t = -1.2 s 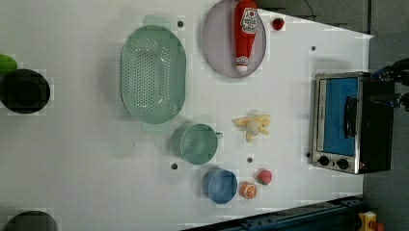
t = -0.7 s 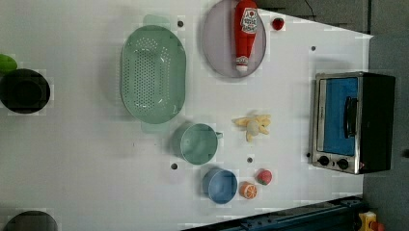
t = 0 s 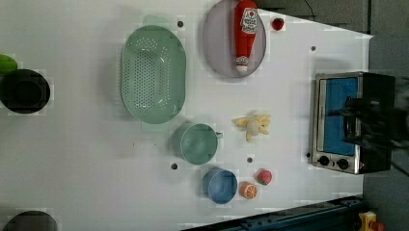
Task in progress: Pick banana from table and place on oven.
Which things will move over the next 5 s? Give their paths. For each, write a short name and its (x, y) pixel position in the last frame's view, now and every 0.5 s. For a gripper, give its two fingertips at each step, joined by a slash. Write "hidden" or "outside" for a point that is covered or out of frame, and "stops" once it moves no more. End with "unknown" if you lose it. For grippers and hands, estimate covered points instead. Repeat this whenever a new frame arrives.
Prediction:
peeled toy banana: (253, 126) (253, 126) (253, 126) (253, 127) (255, 129) (278, 117) (347, 102) (392, 106) (407, 122) (397, 125) (386, 120)
black robot gripper: (327, 114)/(342, 140) (280, 118)/(297, 139) (269, 107)/(283, 129) (244, 118)/(257, 135) (242, 129)/(252, 136) (267, 117)/(277, 125) (337, 101)/(350, 115) outside outside outside (388, 117)/(399, 134)

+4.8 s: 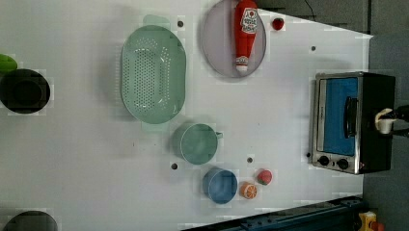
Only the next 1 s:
black robot gripper: (380, 117)/(391, 132) (401, 117)/(407, 137) outside

